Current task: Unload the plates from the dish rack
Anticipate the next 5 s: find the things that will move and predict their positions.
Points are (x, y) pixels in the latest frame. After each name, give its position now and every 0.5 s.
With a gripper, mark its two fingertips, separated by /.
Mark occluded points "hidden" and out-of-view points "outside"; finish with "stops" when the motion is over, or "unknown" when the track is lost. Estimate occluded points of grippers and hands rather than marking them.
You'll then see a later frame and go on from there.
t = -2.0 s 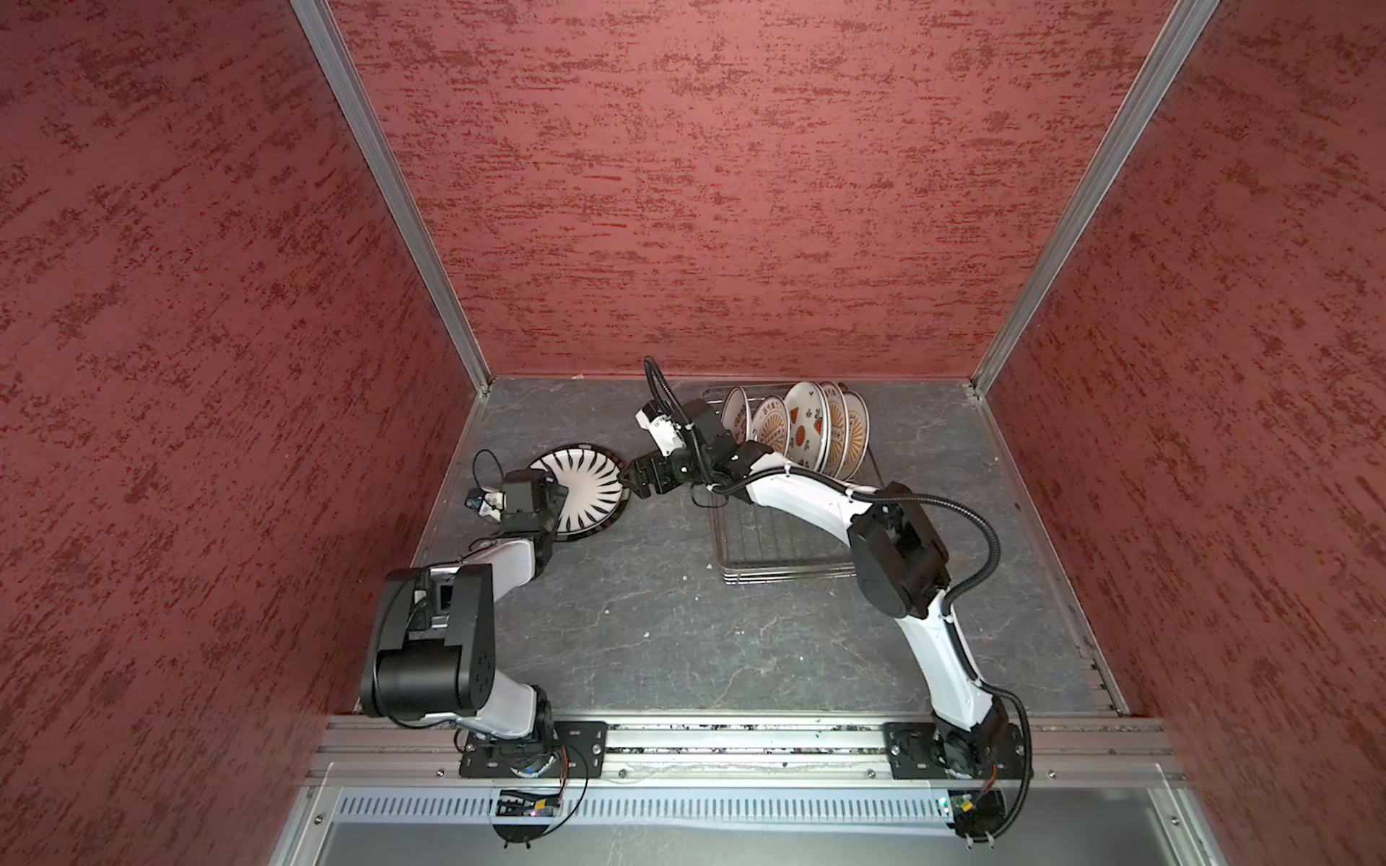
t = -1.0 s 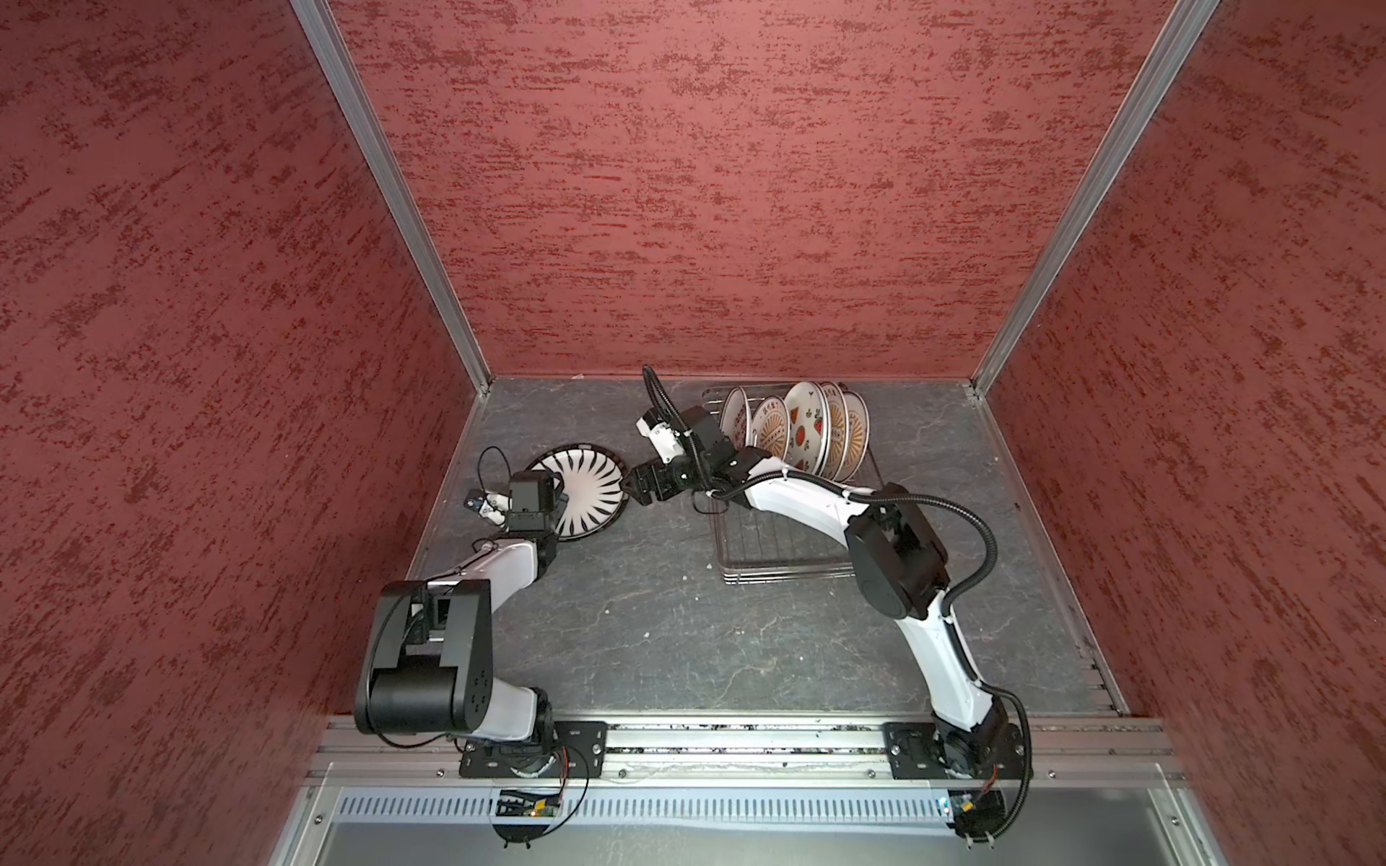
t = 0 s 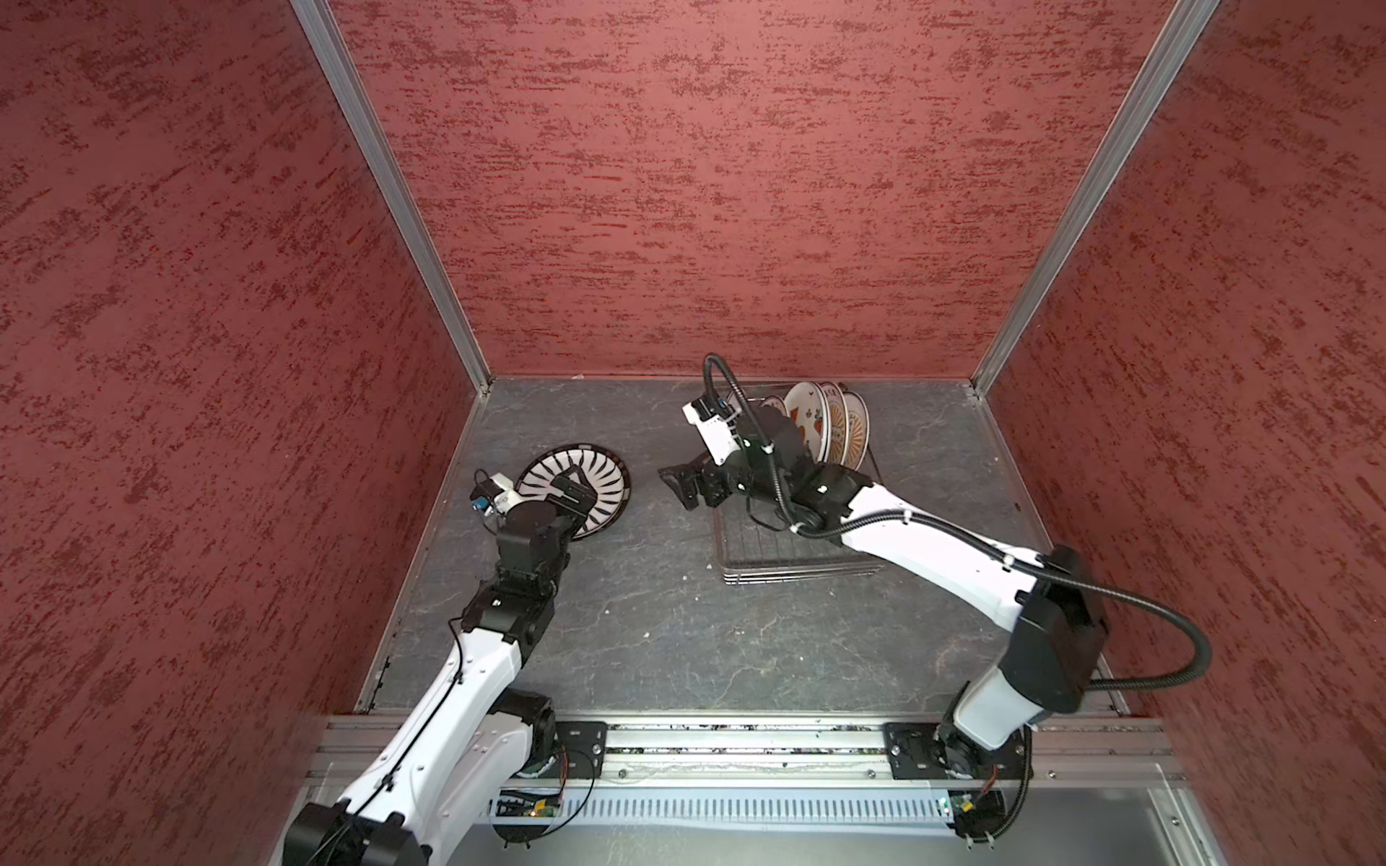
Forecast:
robot's left gripper: (550, 507)/(579, 469) (634, 479)/(674, 471) (683, 397)/(727, 403) (721, 460)/(761, 462) (712, 461)/(754, 458) (716, 447)/(760, 443) (714, 443)/(758, 437) (712, 442)/(754, 436) (709, 442)/(750, 434) (705, 439)/(744, 430) (696, 442)/(732, 430)
robot's right gripper: (662, 473)/(704, 442) (758, 425)/(810, 412) (797, 376)/(835, 373) (813, 400)/(840, 399) (806, 409)/(823, 408) (816, 403)/(829, 402) (820, 405)/(828, 404) (813, 402)/(822, 401) (804, 409)/(814, 408) stops

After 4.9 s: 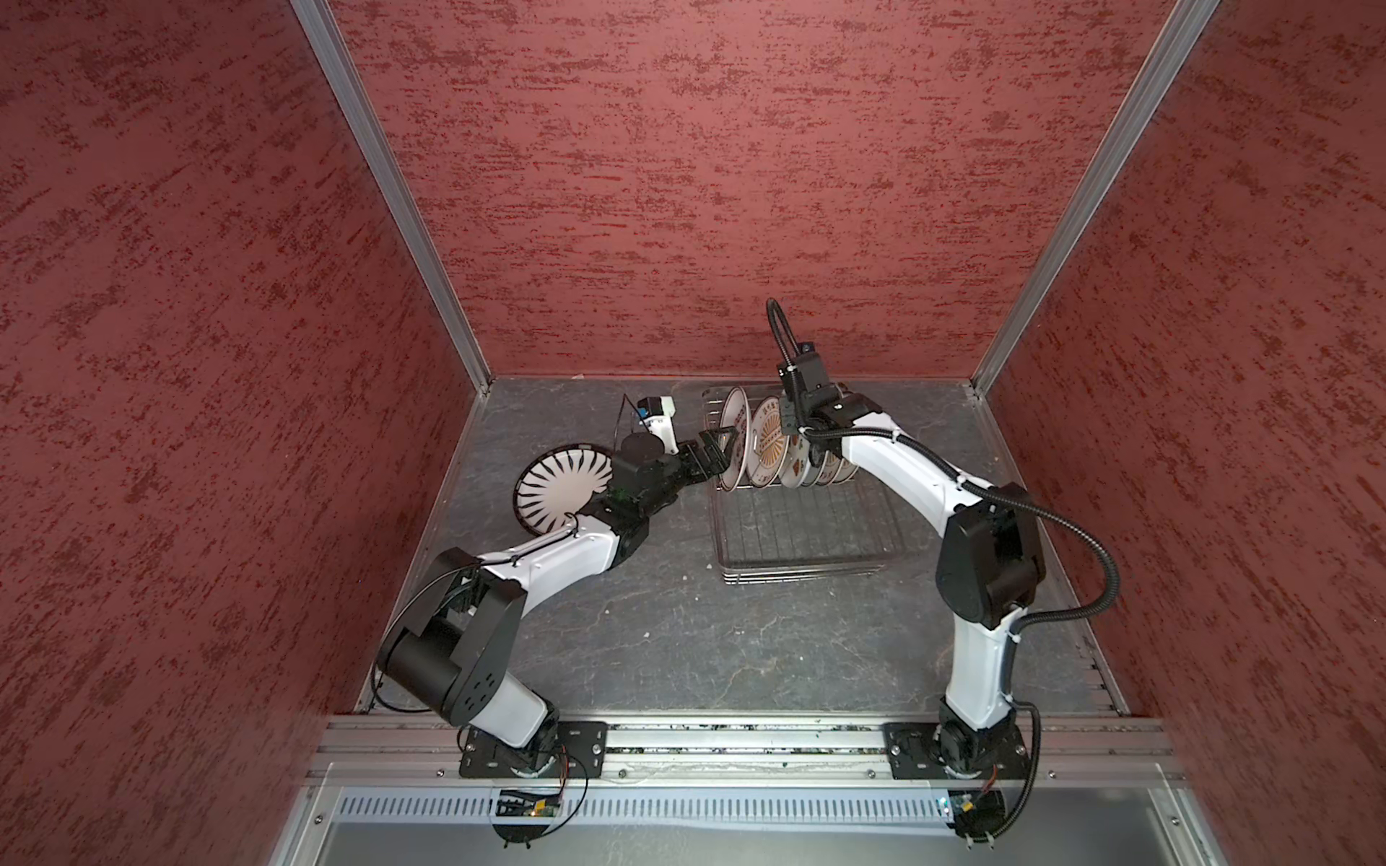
white watermelon-pattern plate: (797, 435) (795, 435) (795, 435) (796, 434) (799, 431) (807, 423) (816, 417) (815, 427) (766, 437) (749, 435) (746, 431)
robot's left gripper: (698, 442)/(735, 431) (694, 440)/(729, 428) (688, 445)/(722, 432) (682, 448)/(717, 434) (680, 447)/(714, 433) (683, 440)/(718, 430) (695, 438)/(733, 436) (691, 435)/(717, 433) stops
robot's right gripper: (802, 407)/(813, 405) (801, 407)/(809, 405) (805, 402)/(810, 401) (805, 401)/(809, 400) (815, 387)/(820, 386) (828, 387)/(833, 386) (855, 391)/(861, 390) (857, 403)/(863, 403) (810, 405)/(813, 405) (789, 398)/(792, 398) (787, 399)/(789, 399)

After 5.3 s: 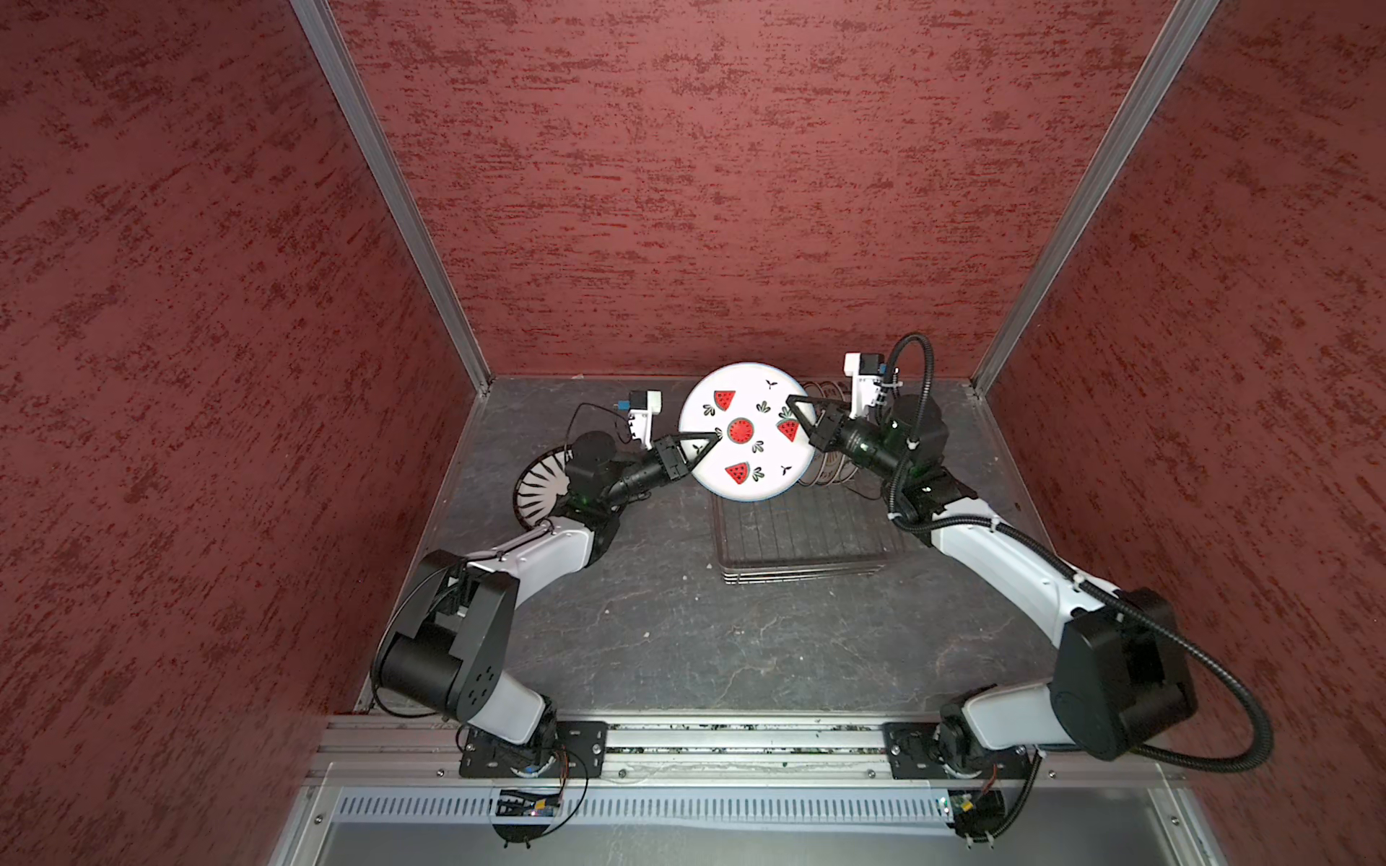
white watermelon-pattern plate: (747, 431) (747, 433) (743, 437) (718, 434) (666, 432) (613, 442) (572, 476) (563, 489) stops
robot's left gripper: (714, 440)/(717, 438) (715, 440)/(717, 438) (713, 444)/(715, 442) (690, 445)/(692, 443) (630, 450)/(631, 447) (589, 465)/(592, 461) (552, 499)/(554, 494) (546, 510)/(549, 505) (548, 508)/(553, 495) (540, 512)/(552, 488) (533, 522)/(549, 490)
robot's right gripper: (788, 399)/(790, 399) (781, 401)/(788, 402) (764, 408)/(788, 407) (766, 406)/(791, 404) (762, 405)/(790, 394) (690, 414)/(724, 391) (656, 441)/(692, 416) (631, 465)/(664, 440) stops

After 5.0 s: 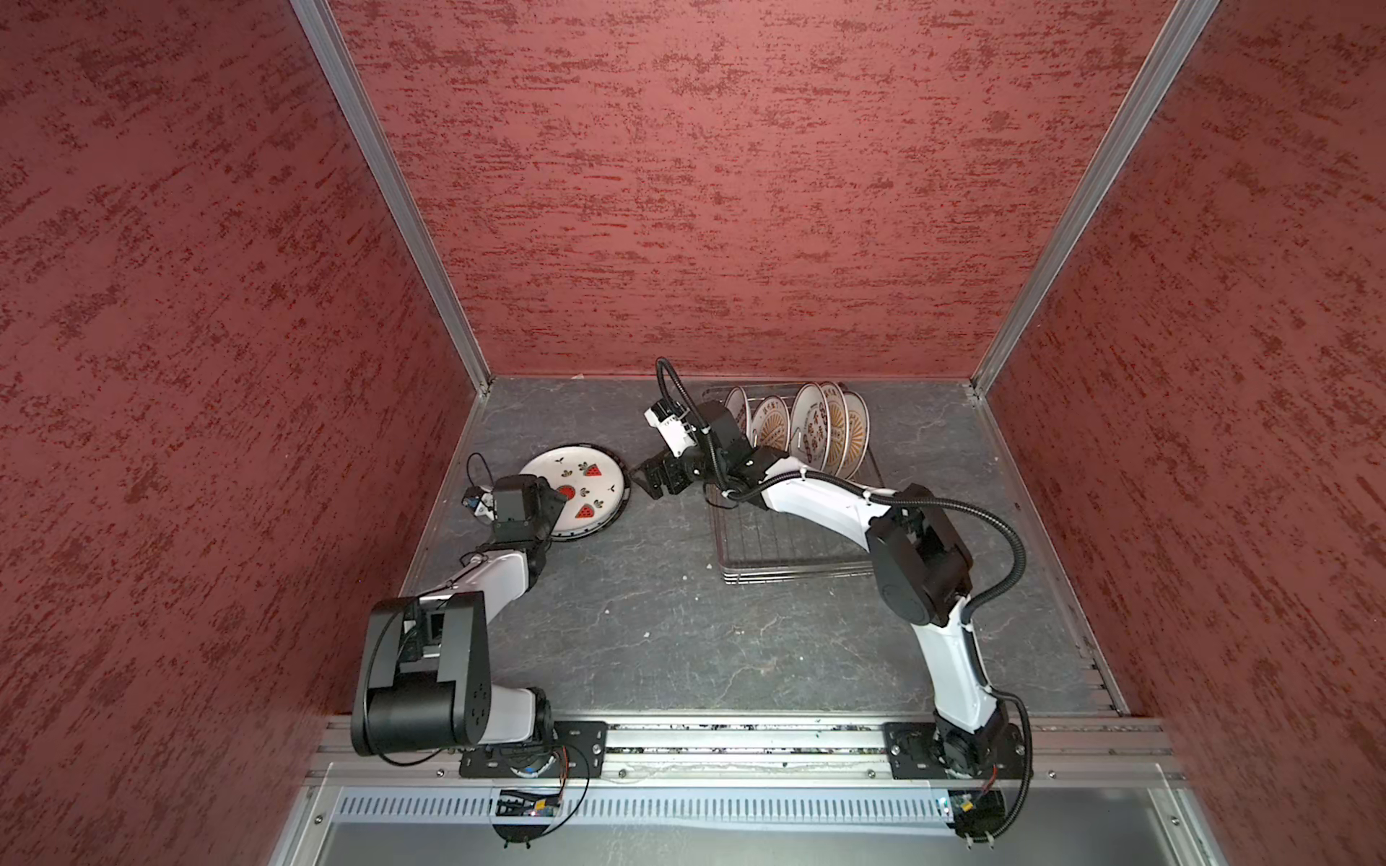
robot's left gripper: (533, 522)/(549, 490) (531, 523)/(544, 499) (528, 526)/(540, 504) (515, 514)/(540, 476) (532, 500)/(568, 470) (619, 462)/(659, 452) (687, 434)/(728, 435) (697, 438)/(738, 438) (709, 446)/(748, 446) (706, 444)/(745, 442) (673, 456)/(708, 445)
robot's right gripper: (631, 473)/(665, 450) (632, 474)/(665, 450) (631, 474)/(665, 451) (627, 475)/(661, 448) (658, 451)/(701, 422) (737, 432)/(787, 412) (808, 401)/(843, 400) (814, 389)/(835, 390) (820, 399)/(836, 400) (806, 401)/(823, 401) (743, 399)/(768, 394)

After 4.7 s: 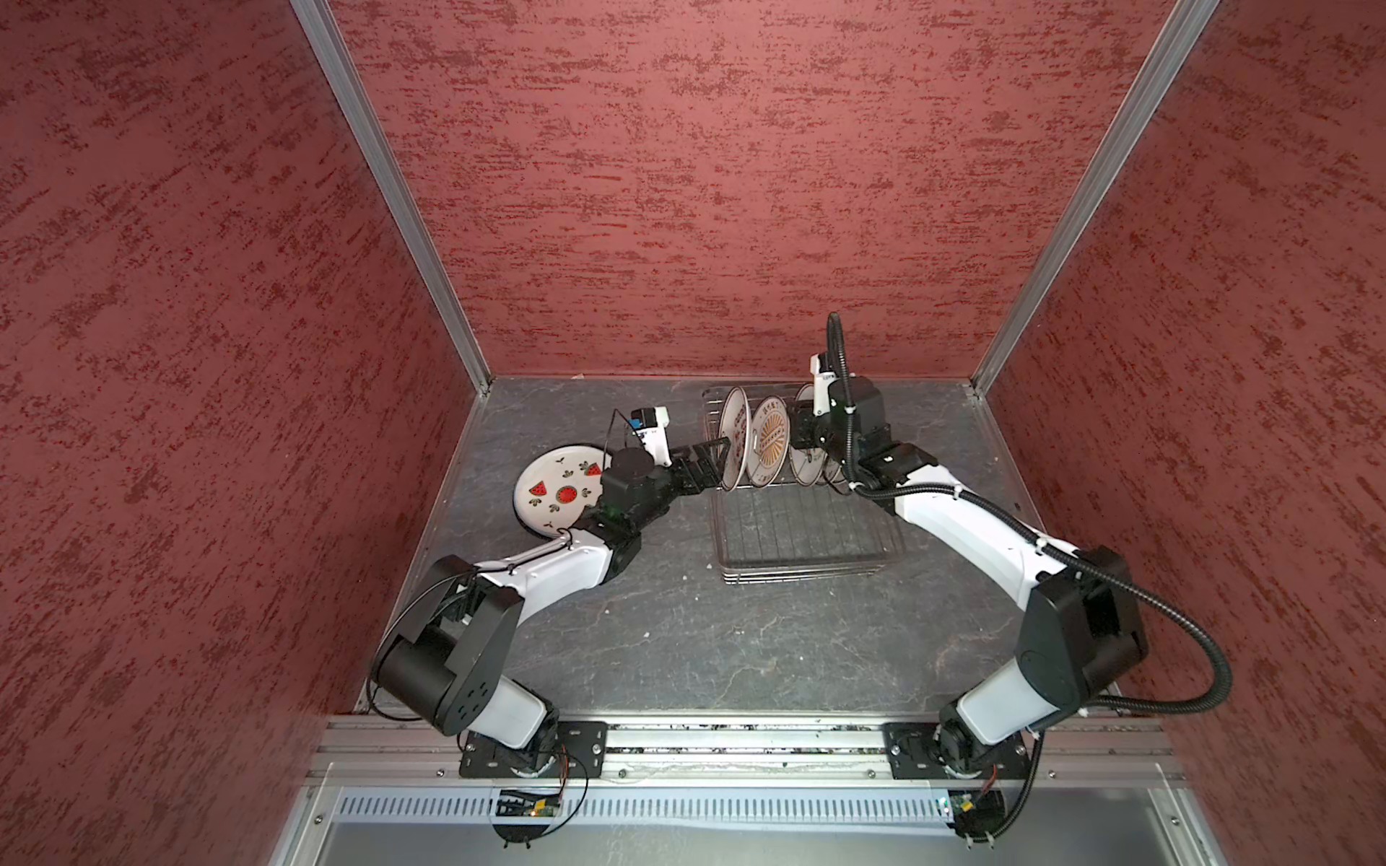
white plate with red characters: (734, 437) (734, 437) (734, 437) (734, 437) (733, 437) (732, 437) (736, 422) (741, 407) (748, 408) (762, 421) (770, 439)
robot's left gripper: (690, 448)/(727, 441) (671, 455)/(706, 444) (671, 458)/(706, 447) (664, 460)/(703, 450) (662, 459)/(702, 449) (661, 453)/(702, 445) (663, 455)/(705, 447) (663, 456)/(705, 448) (659, 459)/(701, 455) (654, 444)/(692, 451) (690, 460)/(719, 485)
robot's right gripper: (786, 406)/(804, 405) (731, 409)/(758, 404) (731, 412)/(747, 409) (738, 412)/(748, 410) (741, 410)/(746, 409) (745, 410)/(749, 409) (748, 408)/(751, 407) (753, 384)/(757, 383) (772, 381)/(776, 380) (805, 393)/(808, 392) (803, 417)/(805, 415)

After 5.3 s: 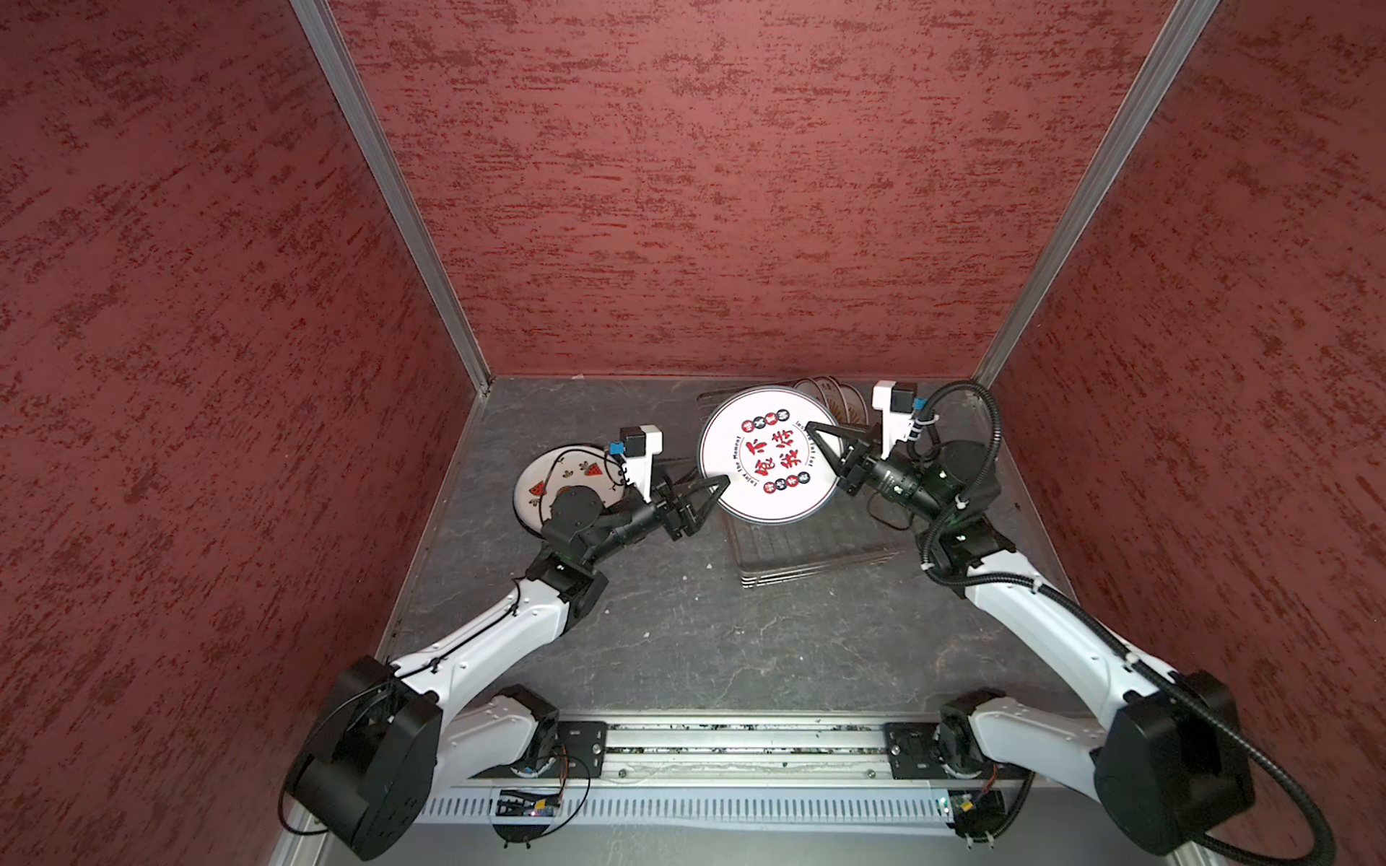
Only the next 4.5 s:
white plate with red characters: (771, 452) (775, 450) (775, 448) (766, 447) (742, 445) (702, 439) (666, 459) (654, 490) (653, 516) (652, 542)
robot's left gripper: (707, 460)/(728, 479) (722, 457)/(727, 462) (730, 457)/(731, 458) (720, 456)/(721, 456) (702, 459)/(704, 460) (658, 452)/(659, 452) (627, 485)/(628, 484) (607, 527)/(609, 526) (611, 551)/(613, 549) (621, 566)/(622, 565)
robot's right gripper: (809, 424)/(810, 422) (814, 419)/(816, 418) (812, 419)/(814, 418) (802, 422)/(812, 412) (793, 425)/(816, 405) (779, 428)/(805, 406) (739, 434)/(768, 406) (706, 466)/(738, 430) (690, 495)/(715, 452) (685, 517)/(706, 473)

